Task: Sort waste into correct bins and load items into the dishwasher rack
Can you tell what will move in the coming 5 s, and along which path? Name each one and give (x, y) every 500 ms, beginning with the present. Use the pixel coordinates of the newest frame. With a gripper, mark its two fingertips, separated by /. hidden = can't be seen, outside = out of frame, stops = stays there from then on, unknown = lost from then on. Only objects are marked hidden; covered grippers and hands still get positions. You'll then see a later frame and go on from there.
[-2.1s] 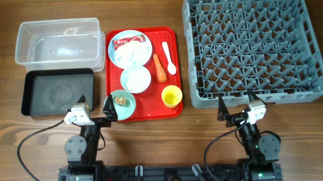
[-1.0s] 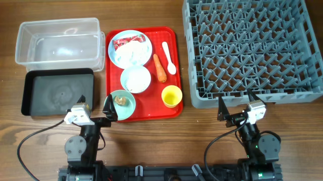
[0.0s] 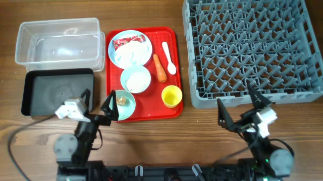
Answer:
crumpled white napkin: (132, 53) (132, 53) (132, 53) (132, 54) (124, 53) (105, 51) (86, 49) (74, 48) stops
robot's left gripper: (89, 89)/(113, 90) (88, 43)/(115, 39) (113, 29)/(138, 26) (122, 52)/(142, 47) (133, 53)/(133, 53) (78, 15)/(78, 15) (49, 47)/(70, 33) (55, 20)/(80, 14) (120, 27)/(141, 37) (128, 40)/(146, 50) (136, 45)/(137, 45)
robot's right gripper: (216, 103)/(245, 90) (219, 79)/(250, 65) (209, 73)/(233, 68) (206, 74)/(229, 73) (206, 75)/(229, 74) (206, 75)/(229, 74) (206, 75)/(229, 74) (206, 76)/(229, 74) stops

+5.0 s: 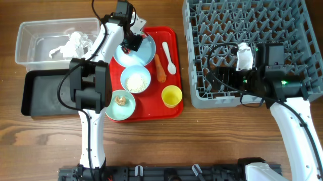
red wrapper: (134, 43) (90, 48) (54, 52) (52, 52) stops
green bowl: (120, 105) (120, 105) (120, 105) (120, 105) (120, 105) (119, 105) (119, 105) (111, 94) (75, 77) (60, 66) (63, 67)
brown food scrap: (120, 101) (120, 101) (120, 101) (120, 101) (120, 101) hidden hidden (108, 95) (74, 81) (60, 79) (65, 100)
robot's left gripper: (136, 45)/(137, 45) (95, 20)/(95, 20) (56, 51)/(78, 40) (73, 55)/(97, 44) (114, 80)/(138, 76) (129, 107)/(141, 106) (134, 110)/(134, 110) (130, 90)/(130, 90) (76, 68)/(76, 68) (52, 61)/(52, 61) (58, 60)/(58, 60)

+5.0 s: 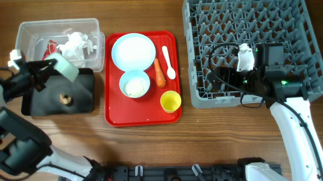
green bowl: (63, 67) (102, 90) (116, 107) (119, 110) stops
brown food scrap: (65, 100) (54, 106) stops
light blue bowl: (135, 83) (135, 83) (135, 83) (135, 83) (135, 83) (133, 79) (120, 74) (96, 74) (71, 75) (58, 75) (54, 74)
white rice: (135, 87) (135, 87) (135, 87) (135, 87) hidden hidden hidden hidden (62, 96) (60, 95) (59, 94)
robot's left gripper: (58, 60)/(58, 60) (113, 92)/(113, 92) (129, 104)/(132, 104) (128, 88)/(147, 90) (140, 88)/(148, 93) (147, 86)/(147, 86) (132, 73)/(132, 73) (84, 73)/(84, 73) (64, 68)/(64, 68) (50, 69)/(50, 69) (44, 69)/(44, 69)

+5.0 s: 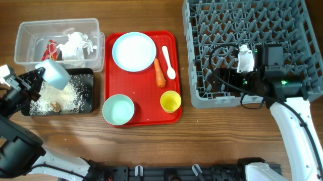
light blue bowl: (53, 74) (69, 71) (111, 65) (127, 76) (129, 82) stops
orange carrot: (159, 73) (159, 73) (159, 73) (159, 73) (159, 73) (159, 73) (159, 73) (159, 70) (147, 63) (76, 73) (63, 88)
robot's left gripper: (44, 69)/(44, 69) (46, 69)/(46, 69) (116, 63)/(116, 63) (143, 79)/(143, 79) (134, 84)/(150, 86) (147, 61)/(163, 62) (157, 74)/(171, 74) (160, 76)/(165, 76) (151, 58)/(158, 57) (69, 72)/(75, 68) (63, 90)/(67, 84)

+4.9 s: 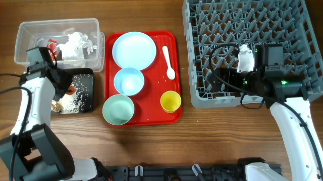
orange carrot: (61, 87) (71, 92) stops
yellow cup: (171, 102) (171, 102) (171, 102) (171, 102) (168, 88) (165, 61) (167, 57) (167, 57) (184, 59) (215, 62) (231, 72)
robot's left gripper: (62, 89)/(66, 84) (65, 94)/(73, 82) (136, 79)/(155, 82) (159, 102)/(167, 104) (163, 100)/(163, 100) (153, 59)/(153, 59) (159, 58)/(159, 58) (161, 60)/(161, 59) (160, 59)/(162, 57) (143, 63)/(153, 60) (127, 64)/(141, 61)
robot's right gripper: (208, 80)/(231, 80) (208, 80)/(231, 81) (208, 80)/(231, 80) (208, 80)/(231, 80) (206, 80)/(229, 80) (188, 75)/(199, 65) (169, 77)/(175, 59) (169, 70)/(173, 60) (184, 62)/(188, 53) (218, 63)/(228, 65) (229, 75)/(244, 77)

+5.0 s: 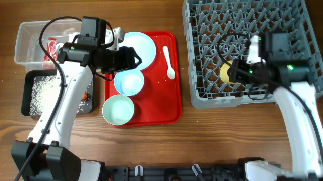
light blue bowl: (129, 81) (129, 81) (129, 81) (129, 81) (130, 82) (137, 74) (161, 38) hidden (216, 6) (203, 10) (201, 19)
yellow cup: (231, 72) (222, 80) (224, 80) (224, 79) (224, 78) (224, 79) (224, 79) (224, 79) (224, 79) hidden (224, 78)
robot's left gripper: (127, 64)/(141, 61) (126, 65)/(141, 62) (122, 73)/(137, 70) (90, 77)/(105, 70) (75, 81)/(96, 67) stops
robot's right gripper: (229, 75)/(244, 77) (216, 77)/(240, 82) (205, 64)/(231, 67) (147, 66)/(165, 66) (143, 80)/(151, 80) (146, 83)/(147, 83) (205, 15)/(205, 15) outside outside (193, 13)/(204, 5) (165, 35)/(179, 21)

